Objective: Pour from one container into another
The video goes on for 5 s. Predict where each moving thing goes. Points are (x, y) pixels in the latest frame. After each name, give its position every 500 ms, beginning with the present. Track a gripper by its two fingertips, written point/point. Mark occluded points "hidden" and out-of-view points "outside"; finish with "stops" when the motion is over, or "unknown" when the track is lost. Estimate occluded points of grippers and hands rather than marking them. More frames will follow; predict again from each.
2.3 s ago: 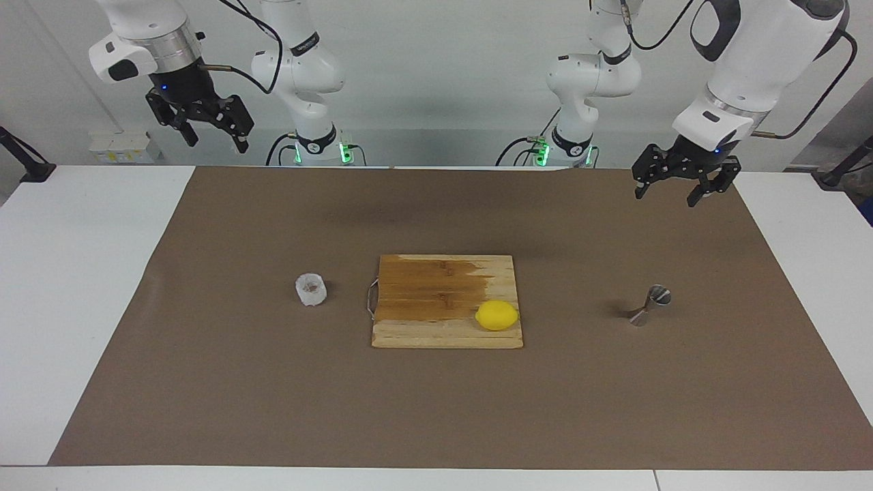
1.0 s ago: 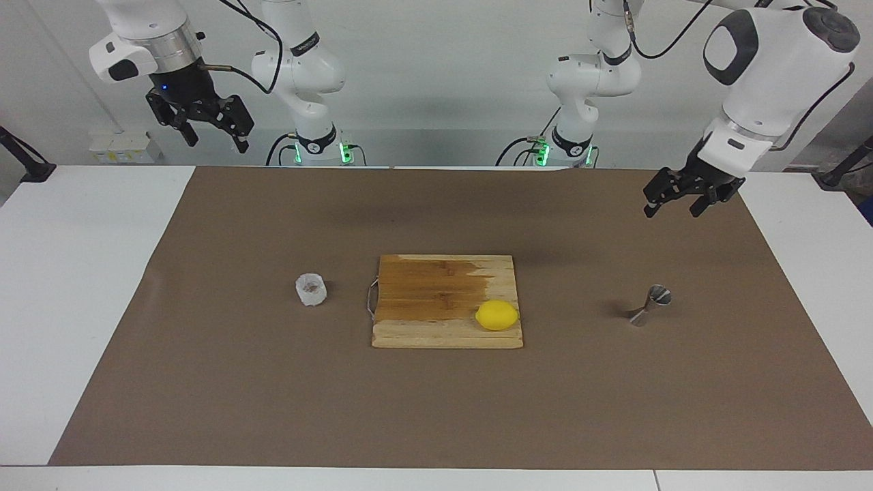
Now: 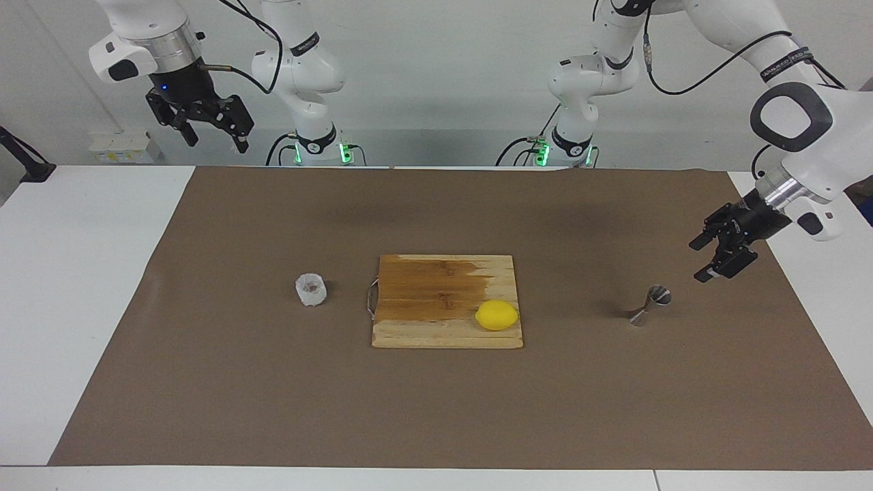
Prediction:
metal jigger: (651, 306) (651, 306) (651, 306) (651, 306) (651, 306) (651, 306) (657, 304) (628, 282) (592, 267) (556, 263) (517, 264)
robot's left gripper: (701, 278)/(695, 249) (715, 305)/(694, 271) (720, 323)/(693, 289) (680, 327)/(655, 293) (663, 326)/(636, 296) (657, 320)/(634, 298) (661, 312)/(653, 306) (639, 284)/(633, 278) (593, 272)/(588, 266) (558, 272)/(553, 265) (515, 273)/(511, 266)

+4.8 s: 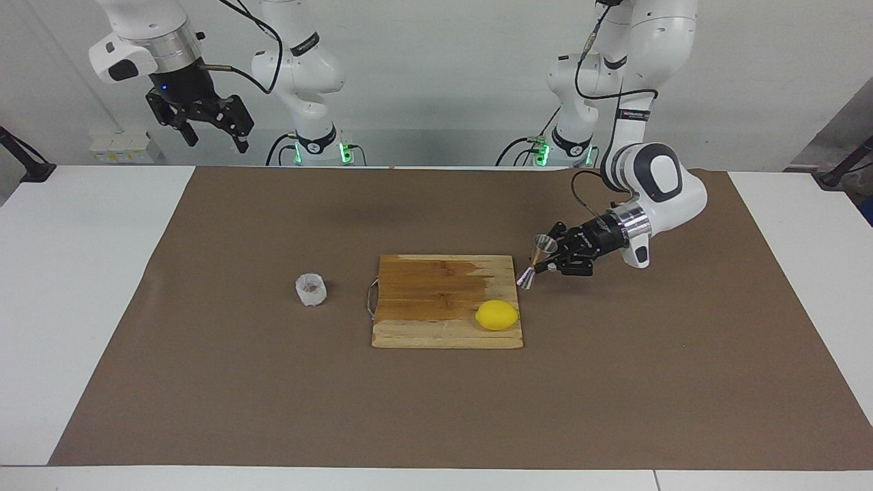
metal jigger: (536, 262) (489, 267) (461, 282) (451, 286) (442, 283) (435, 280) stops
robot's left gripper: (535, 271)/(531, 264) (492, 276)/(488, 269) (462, 291)/(458, 284) (453, 296)/(449, 290) (445, 293)/(441, 287) (438, 289)/(435, 283) (443, 293)/(433, 272) (449, 281)/(447, 256) (474, 274)/(492, 259) (553, 267)/(586, 261) (611, 247)/(653, 246)
robot's right gripper: (196, 143)/(243, 149) (196, 143)/(243, 149) (196, 143)/(243, 149) (196, 143)/(243, 149) (196, 143)/(243, 149) (196, 143)/(243, 149) (196, 143)/(243, 149) (196, 143)/(243, 149) (196, 143)/(243, 149) (196, 143)/(243, 149) (215, 130)/(264, 127)

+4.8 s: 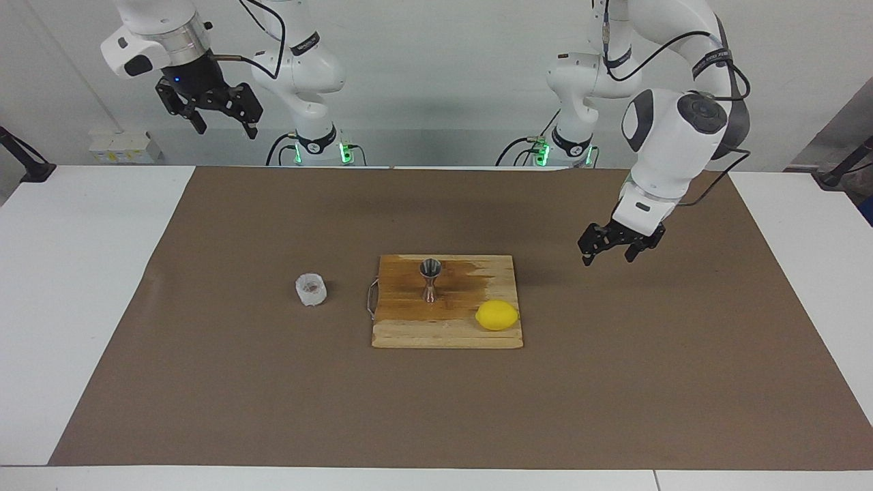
small translucent white cup: (311, 289) (311, 289) (311, 289) (311, 289) (311, 289) (311, 289) (312, 288) (316, 286) (341, 282) (395, 266) (408, 263)
robot's left gripper: (590, 262)/(629, 259) (661, 220)/(706, 220) (695, 203)/(746, 203) (676, 192)/(724, 193) stops
robot's right gripper: (205, 130)/(253, 134) (218, 156)/(266, 142) (233, 215)/(271, 189) (255, 282)/(278, 248) (274, 301)/(292, 265) (296, 301)/(308, 267) (309, 304)/(319, 271) (323, 300)/(328, 283) (349, 298)/(355, 279) (396, 284)/(403, 265) (405, 281)/(409, 264)

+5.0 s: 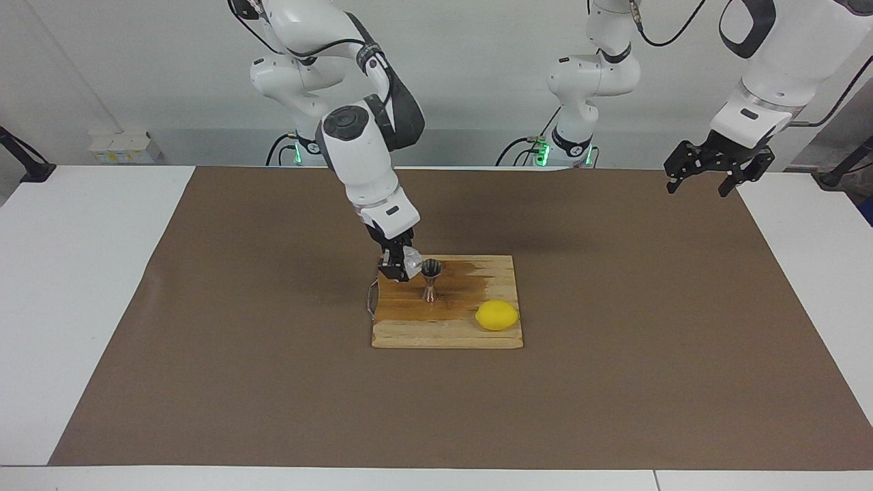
small translucent white cup: (408, 263) (408, 262) (408, 261) (408, 260) (414, 257) (380, 265) (316, 275) (306, 278) (307, 284) stops
robot's right gripper: (405, 281)/(409, 264) (409, 278)/(410, 262) (411, 275)/(410, 260) (410, 275)/(411, 260) (416, 273)/(420, 257) (388, 285)/(392, 267) (320, 292)/(326, 275) (312, 289)/(317, 273) (306, 298)/(318, 267) (287, 275)/(306, 241) (256, 266)/(292, 248)

